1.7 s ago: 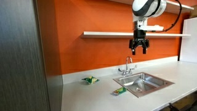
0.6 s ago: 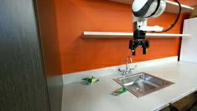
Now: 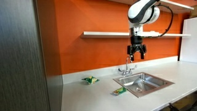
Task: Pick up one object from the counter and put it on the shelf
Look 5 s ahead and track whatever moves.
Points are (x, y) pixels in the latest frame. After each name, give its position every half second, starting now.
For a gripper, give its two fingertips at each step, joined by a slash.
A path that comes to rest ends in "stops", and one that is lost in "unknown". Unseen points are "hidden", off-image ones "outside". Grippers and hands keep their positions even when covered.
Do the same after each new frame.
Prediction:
gripper: (142, 59)/(133, 61) (135, 64)/(127, 66) (132, 71)/(124, 73) (130, 76)/(122, 79) (129, 80)/(122, 83) (128, 82)/(121, 85) (127, 83)/(120, 86) (125, 84)/(118, 87) (124, 85)/(117, 88) stops

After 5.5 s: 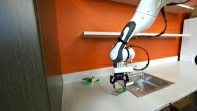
gripper: (125, 87)/(115, 88) (124, 88)/(113, 88) (125, 89)/(114, 88) (127, 90)/(116, 88) (128, 91)/(117, 89) (128, 92)/(117, 89) (127, 92)/(116, 89) (126, 92)/(116, 90) (123, 92)/(118, 90) stops

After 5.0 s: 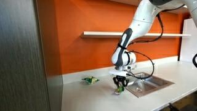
green wrapped snack bar: (119, 90) (119, 87) (119, 86) (120, 85) (122, 84) (123, 83) (123, 76) (123, 70) (122, 63) (121, 51) (120, 41)
gripper: (123, 91)/(119, 90) (123, 87)/(118, 86) (122, 85)/(118, 85) (123, 85)/(118, 85) (124, 83)/(119, 84) (124, 82)/(119, 83) (124, 79)/(120, 80) (123, 72)/(119, 73) (122, 62)/(117, 63) (121, 50)/(116, 51) (120, 40)/(116, 41)

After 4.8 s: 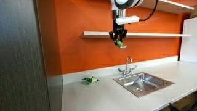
green wrapped snack bar: (121, 45) (120, 37) (119, 29) (117, 25) (116, 26) (115, 29) (114, 30) (113, 30) stops
gripper: (120, 44)/(116, 45) (119, 35)/(115, 36) (118, 28)/(114, 29) (117, 24)/(113, 25) (116, 25)/(112, 26) (115, 28)/(112, 29) (114, 29)/(111, 30) (113, 29)/(110, 30) (112, 29)/(109, 30) (114, 27)/(107, 30) (114, 27)/(108, 29)

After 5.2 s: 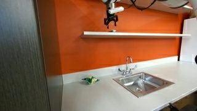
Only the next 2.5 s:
gripper: (115, 26)/(108, 29) (118, 24)/(111, 27) (119, 27)/(112, 30) (121, 37)/(113, 40) (125, 50)/(116, 53) (130, 62)/(121, 65)

